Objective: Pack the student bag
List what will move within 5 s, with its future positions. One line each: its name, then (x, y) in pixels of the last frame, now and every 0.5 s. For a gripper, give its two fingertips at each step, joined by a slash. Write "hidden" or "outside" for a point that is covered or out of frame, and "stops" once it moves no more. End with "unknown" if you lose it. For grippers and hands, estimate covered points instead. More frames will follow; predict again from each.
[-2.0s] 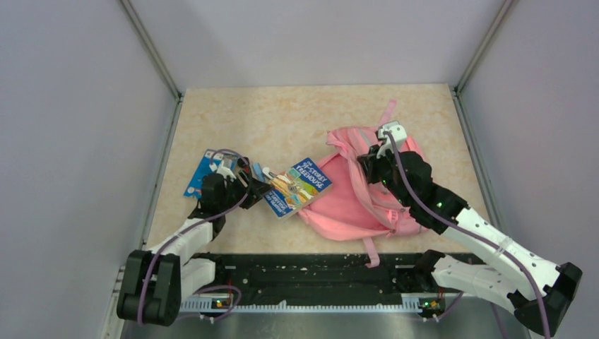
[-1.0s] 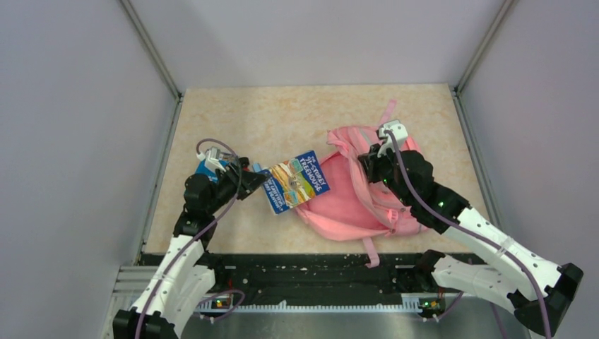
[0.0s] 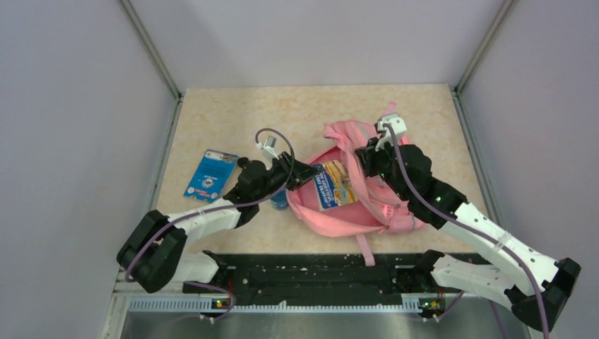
dark blue Treehouse book: (345, 183) (355, 174) (370, 170) stops
robot's left gripper: (319, 171)/(321, 168) (325, 168)/(327, 165) (346, 164)/(350, 162) (345, 166)/(357, 160) (319, 159)/(339, 155) (237, 164)/(257, 153) (206, 195)/(229, 182) (203, 195)/(226, 185) (202, 192)/(227, 187) (208, 189)/(224, 189) (216, 186)/(216, 186)

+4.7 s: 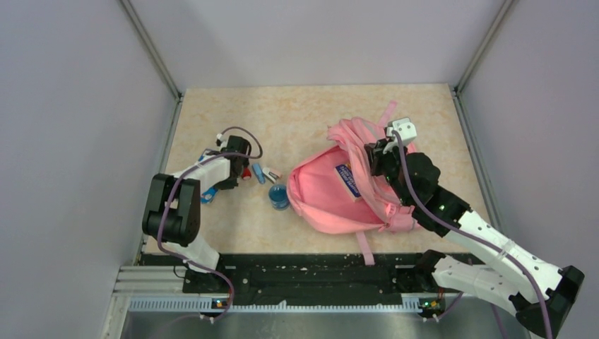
light blue book: (209, 176) (208, 175) (215, 183) (214, 184) (213, 185) (213, 185) (210, 184) (213, 189) (226, 175) (247, 165) (296, 177)
robot's left gripper: (216, 188)/(219, 188) (213, 185)/(213, 185) (205, 172)/(205, 172) (208, 186)/(221, 182) (211, 185)/(231, 182) (215, 187)/(236, 185) (223, 182)/(226, 182) (219, 178)/(219, 178) (206, 161)/(206, 161) (232, 147)/(232, 147) (298, 163)/(298, 163)

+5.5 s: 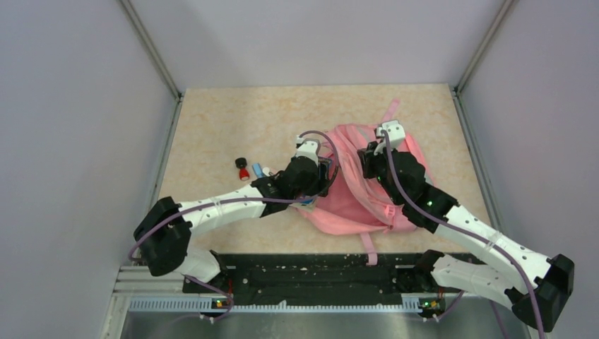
light blue book: (304, 182) (302, 182) (301, 181) (301, 181) (303, 181) (305, 187) (329, 196) (346, 187) (356, 182) stops
robot's left gripper: (312, 179)/(329, 182) (290, 167)/(315, 169) (274, 171)/(294, 167) (287, 176)/(296, 173) (289, 172)/(289, 172) (291, 174)/(292, 174) (320, 180)/(322, 180) (339, 170)/(341, 170) (321, 170)/(336, 171) (323, 194)/(337, 196) (331, 202)/(345, 203)

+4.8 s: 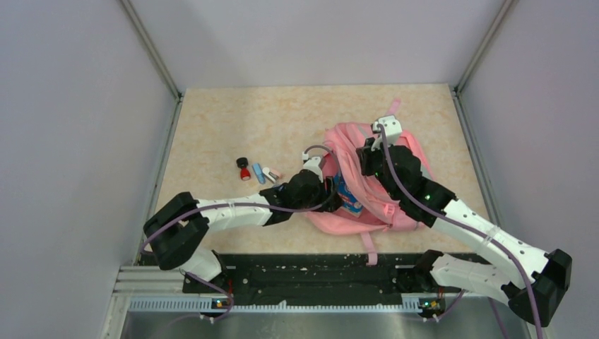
pink backpack: (365, 182) (366, 181) (367, 180) (367, 181) (367, 182) (367, 182) (368, 175) (370, 161) (370, 162) (370, 162) (365, 157)
robot's left gripper: (329, 201)/(343, 202) (342, 200)/(354, 201) (349, 180)/(361, 182) (312, 173)/(331, 176) (282, 171)/(302, 170) (292, 169)/(311, 168) (310, 172)/(312, 172) (323, 184)/(326, 184) (318, 176)/(336, 180) (305, 164)/(322, 166) (319, 175)/(323, 176)
robot's right gripper: (359, 148)/(360, 148) (359, 148)/(360, 147) (361, 146)/(362, 145) (359, 150)/(360, 149) (370, 164)/(401, 164) (407, 184)/(431, 200) (400, 185)/(419, 199) (393, 137)/(417, 144) (396, 151)/(422, 161) (372, 173)/(393, 181) (380, 163)/(381, 163)

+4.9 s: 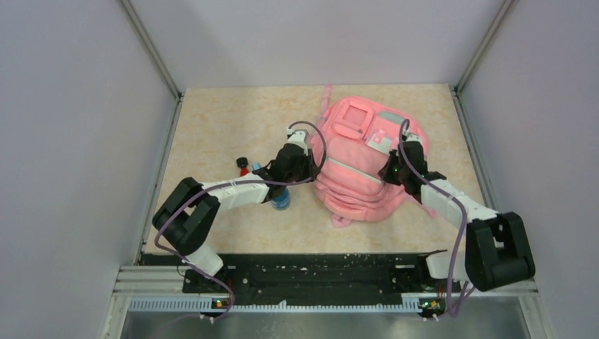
pink backpack: (368, 158) (349, 148) (349, 148) (348, 148) (347, 147) (345, 136) (343, 128) (343, 126) (343, 127) (344, 128) (344, 133)
robot's left gripper: (315, 171)/(320, 171) (329, 185)/(341, 187) (296, 168)/(315, 170) (284, 177)/(302, 178) (284, 178)/(302, 179) (287, 177)/(304, 181) (283, 169)/(300, 171) (295, 167)/(305, 169) (299, 156)/(307, 157) (305, 155)/(305, 155) (313, 162)/(313, 162)
robot's right gripper: (380, 173)/(382, 173) (376, 144)/(381, 144) (380, 140)/(406, 144) (385, 179)/(409, 191) (375, 178)/(396, 192) (384, 172)/(385, 173) (383, 127)/(385, 128) (383, 127)/(384, 128) (383, 127)/(384, 128) (383, 127)/(384, 128) (383, 138)/(384, 139)

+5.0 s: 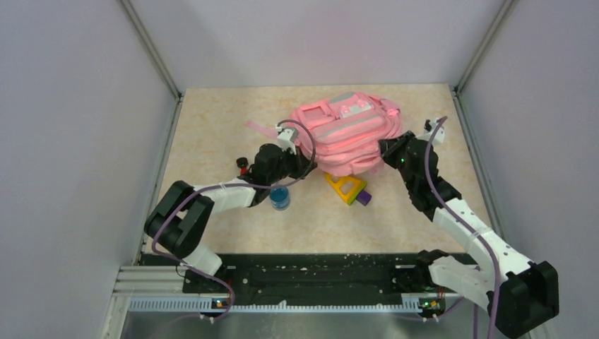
pink backpack: (344, 133) (339, 131) (338, 136) (338, 139) (338, 139) (338, 139) (338, 139) (337, 138) (332, 136) stops
robot's left gripper: (316, 164)/(316, 164) (342, 174)/(342, 174) (347, 176)/(354, 178) (318, 188)/(332, 188) (317, 183)/(329, 178) (319, 186)/(331, 180) (318, 183)/(330, 177) (320, 174)/(320, 174) (296, 164)/(296, 164) stops
robot's right gripper: (382, 140)/(384, 141) (372, 148)/(373, 149) (366, 150)/(381, 156) (365, 169)/(385, 170) (347, 194)/(360, 192) (349, 192)/(361, 190) (348, 188)/(356, 186) (355, 181)/(355, 181) (377, 172)/(377, 172) (340, 179)/(354, 176) (333, 181)/(343, 179)

